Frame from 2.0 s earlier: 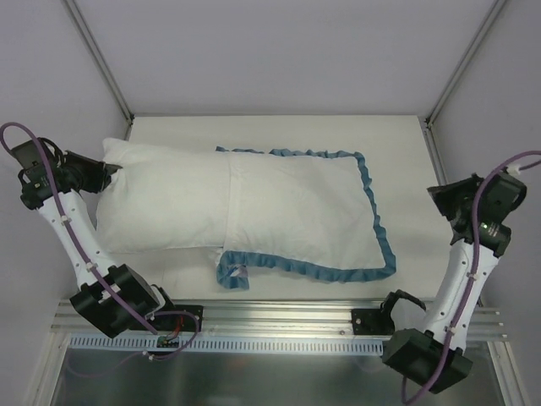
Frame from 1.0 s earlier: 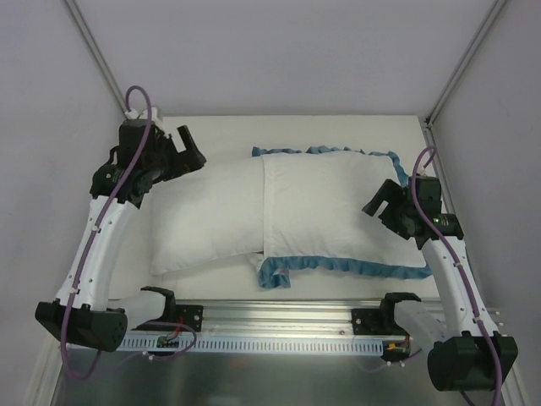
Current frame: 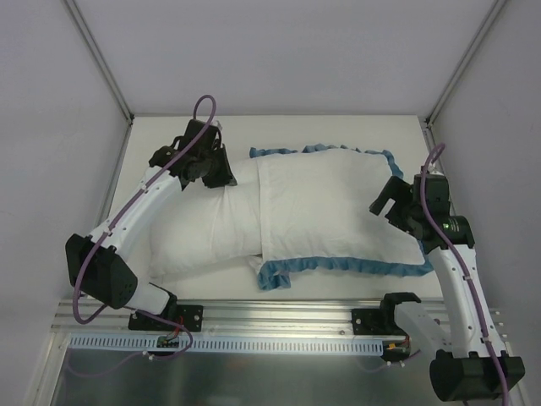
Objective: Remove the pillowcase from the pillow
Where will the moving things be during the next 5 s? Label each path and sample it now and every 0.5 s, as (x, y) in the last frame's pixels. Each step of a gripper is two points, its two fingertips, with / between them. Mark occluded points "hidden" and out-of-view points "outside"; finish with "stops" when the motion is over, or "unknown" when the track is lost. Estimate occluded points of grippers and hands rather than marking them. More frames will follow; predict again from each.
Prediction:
white pillow: (247, 211) (247, 212) (246, 212) (248, 214) (267, 230) (279, 239) (279, 239) (276, 237) (256, 208) (250, 199) (249, 201)
blue-trimmed pillowcase: (335, 212) (335, 213) (335, 214) (336, 212) (343, 198) (347, 190) (349, 190) (352, 191) (345, 194) stops
robot's left gripper: (235, 182)/(236, 182) (237, 183)/(238, 183) (237, 178)/(238, 178) (237, 178)/(238, 177) (197, 159)/(198, 159) (207, 155)/(208, 154) (249, 204)/(280, 210) (268, 246)/(269, 247) (219, 175)/(252, 185) (228, 177)/(261, 173) (252, 189)/(253, 189)
robot's right gripper: (372, 206)/(399, 221) (327, 211)/(359, 210) (295, 265)/(322, 252) (303, 257)/(303, 257) (347, 236)/(347, 236) (353, 246)/(361, 248) (359, 231)/(391, 240) (368, 230)/(400, 239) (371, 230)/(404, 240) (371, 231)/(403, 241) (371, 235)/(404, 243)

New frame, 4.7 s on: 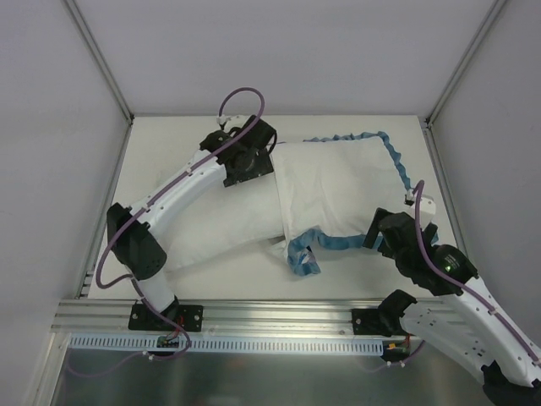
white pillow: (250, 199) (249, 204) (251, 208) (251, 209) (258, 207) (274, 204) (274, 204) (257, 201) (218, 194) (215, 194) (222, 195)
blue-trimmed pillowcase: (342, 195) (340, 195) (339, 199) (345, 204) (357, 222) (366, 243) (366, 243) (344, 238) (295, 223) (295, 215) (303, 212)
robot's left gripper: (237, 180)/(263, 172) (251, 190)/(253, 189) (258, 197)/(259, 196) (260, 198)/(261, 197) (232, 183)/(233, 182) (209, 155)/(210, 155) (245, 188)/(274, 184) (271, 206)/(273, 206) (199, 183)/(200, 183) (201, 186)/(202, 185) (199, 175)/(200, 174)
robot's right gripper: (371, 232)/(403, 242) (365, 232)/(399, 238) (299, 189)/(332, 185) (281, 174)/(297, 172) (332, 173)/(332, 173) (343, 194)/(344, 194) (340, 197)/(371, 202) (373, 222)/(407, 230) (359, 235)/(393, 239) (306, 279)/(332, 261) (323, 254)/(324, 254)

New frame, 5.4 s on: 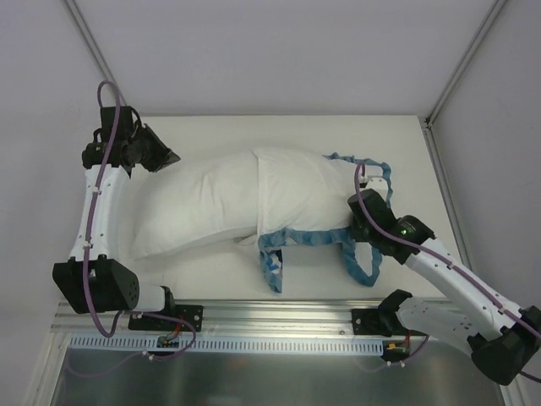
white pillow: (233, 200) (249, 207) (249, 208) (247, 207) (243, 191) (246, 194) (243, 200) (244, 204) (241, 179) (186, 186) (176, 187)
blue-trimmed pillowcase: (319, 206) (336, 208) (336, 208) (334, 207) (325, 201) (330, 202) (335, 206) (334, 206) (326, 186) (305, 202) (325, 202)
robot's left gripper: (179, 157)/(179, 157) (192, 156)/(194, 155) (235, 196)/(263, 215) (239, 207)/(260, 228) (242, 194)/(243, 195) (246, 197)/(247, 197) (226, 189)/(258, 200) (231, 204)/(258, 218) (236, 158)/(238, 158) (179, 159)/(180, 159) (167, 160)/(168, 159)
robot's right gripper: (357, 227)/(357, 227) (375, 232)/(375, 232) (370, 233)/(373, 233) (366, 234)/(370, 234) (348, 238)/(379, 239) (343, 251)/(365, 250) (365, 233)/(366, 233) (365, 235)/(365, 235) (370, 197)/(371, 197) (396, 211)/(396, 211) (441, 202)/(441, 202)

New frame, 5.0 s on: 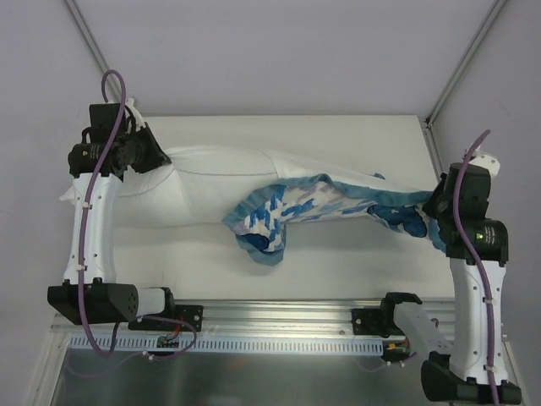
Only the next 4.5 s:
white pillow: (176, 187) (175, 186) (162, 187) (179, 188) (180, 188) (179, 187) (167, 175) (194, 177) (217, 193) (218, 205)
blue-trimmed pillowcase: (324, 201) (350, 211) (346, 230) (342, 230) (345, 229) (353, 219) (392, 187) (373, 203) (358, 218) (359, 217)
robot's left gripper: (167, 160)/(168, 159) (153, 158)/(154, 157) (147, 159)/(148, 159) (169, 165)/(170, 164) (169, 165)/(170, 164) (168, 165)/(169, 164) (160, 140)/(161, 139) (189, 174)/(200, 164) (190, 146)/(212, 134) (191, 152)/(213, 148)
robot's right gripper: (438, 201)/(438, 201) (458, 201)/(458, 201) (427, 192)/(427, 192) (364, 179)/(394, 186) (309, 249)/(337, 245) (337, 227)/(338, 227) (418, 174)/(418, 174) (370, 188)/(394, 201) (387, 172)/(418, 186) (399, 182)/(432, 196)

